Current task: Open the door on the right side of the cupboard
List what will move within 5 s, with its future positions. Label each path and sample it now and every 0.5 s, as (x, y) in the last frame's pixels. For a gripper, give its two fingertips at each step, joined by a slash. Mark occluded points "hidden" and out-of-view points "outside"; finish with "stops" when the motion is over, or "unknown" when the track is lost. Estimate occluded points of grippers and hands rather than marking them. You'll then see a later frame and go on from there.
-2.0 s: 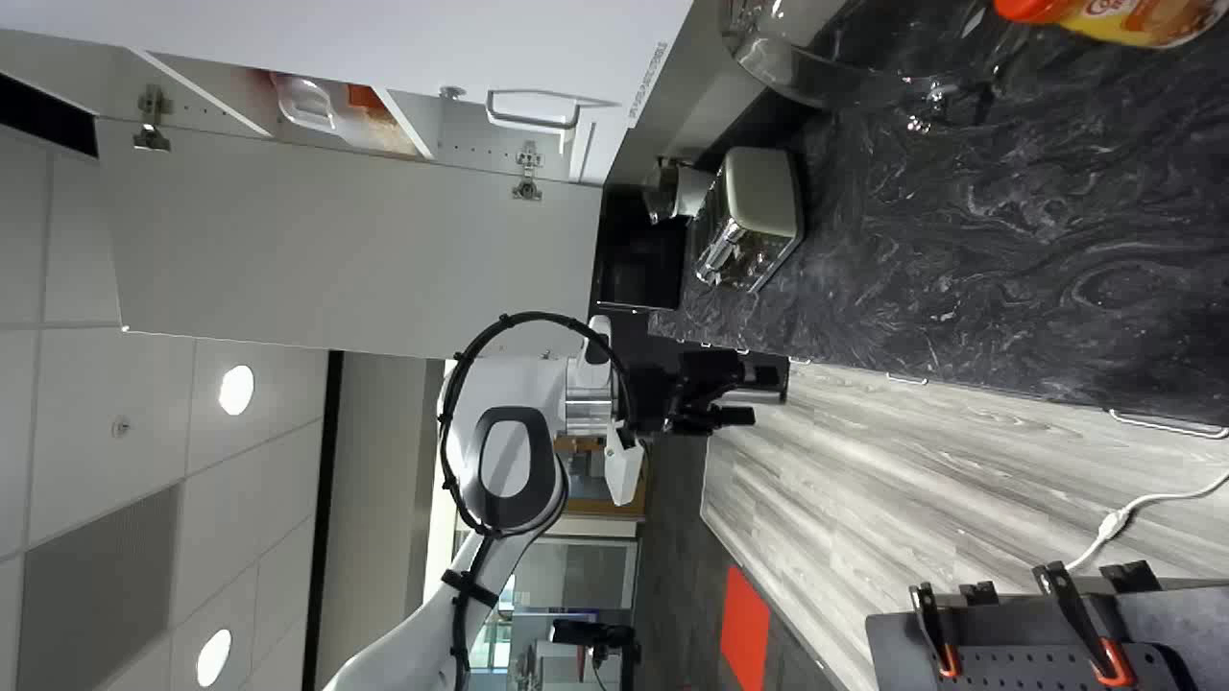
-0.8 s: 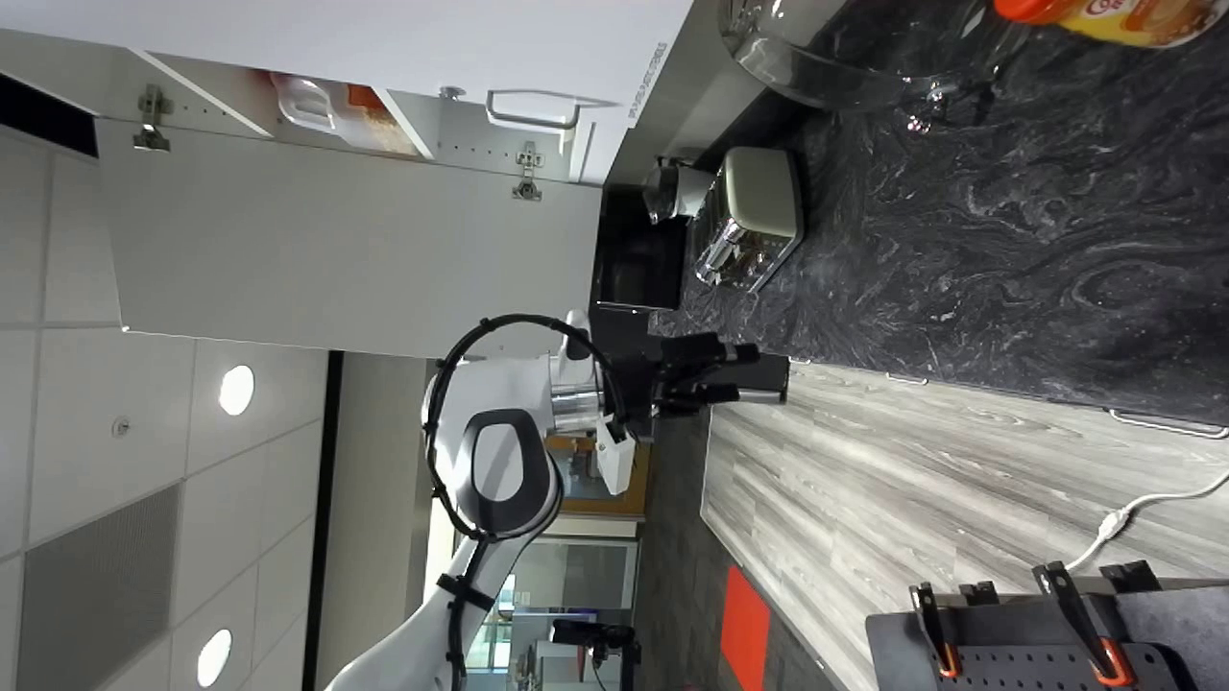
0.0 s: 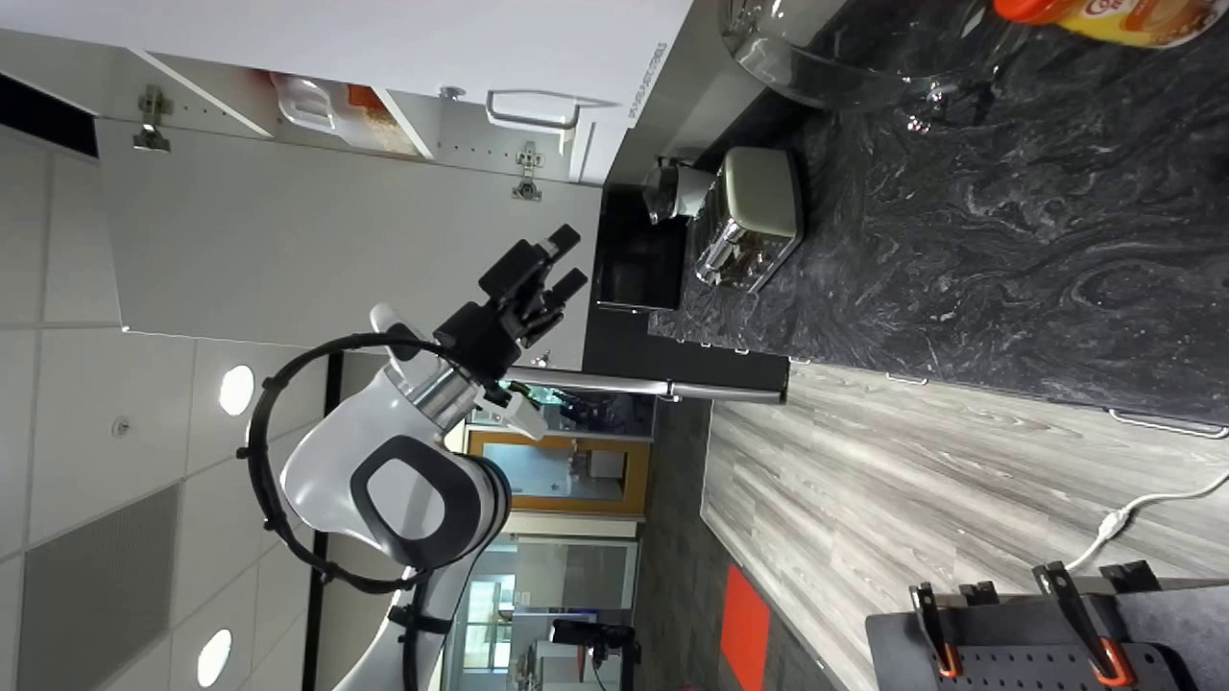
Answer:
white labelled cupboard door: (394, 40) (394, 40) (394, 40) (394, 40) (394, 40) (394, 40) (391, 42) (387, 46) (380, 59) (364, 99) (349, 140)
gripper: (570, 231)/(580, 271) (554, 223)/(566, 263) (490, 166)/(511, 211) (485, 132)/(505, 179) (491, 110)/(507, 158) (498, 101)/(512, 149) (498, 88)/(508, 124) (506, 100)/(507, 107) (504, 127)/(505, 132) (495, 200)/(495, 203) (481, 279)/(482, 279)

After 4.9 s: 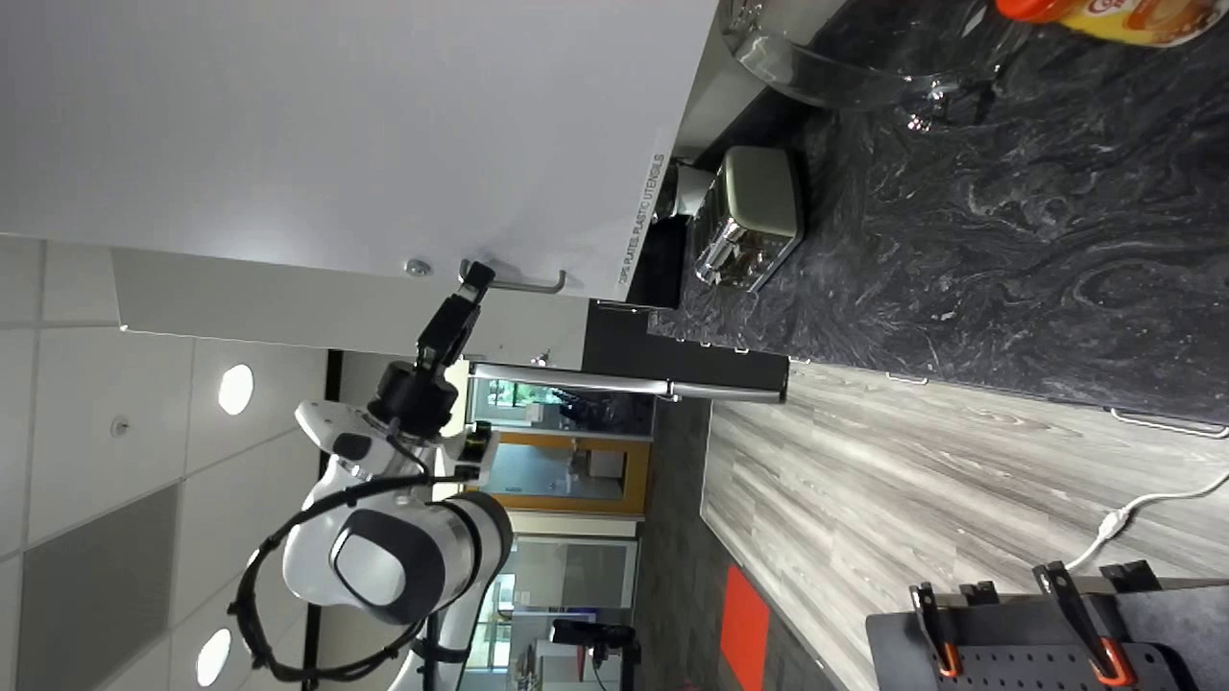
white labelled cupboard door: (350, 134) (348, 165) (348, 170) (348, 173) (348, 176) (348, 179) (349, 187) (351, 208) (355, 242) (365, 275) (374, 298)
gripper: (483, 268)/(484, 269) (464, 345)/(466, 342) (458, 395)/(474, 376) (448, 395)/(484, 395) (443, 379)/(478, 389) (481, 305)/(497, 314) (499, 301)/(500, 301) (470, 344)/(471, 344) (452, 400)/(453, 400) (458, 379)/(459, 379) (460, 352)/(469, 350)

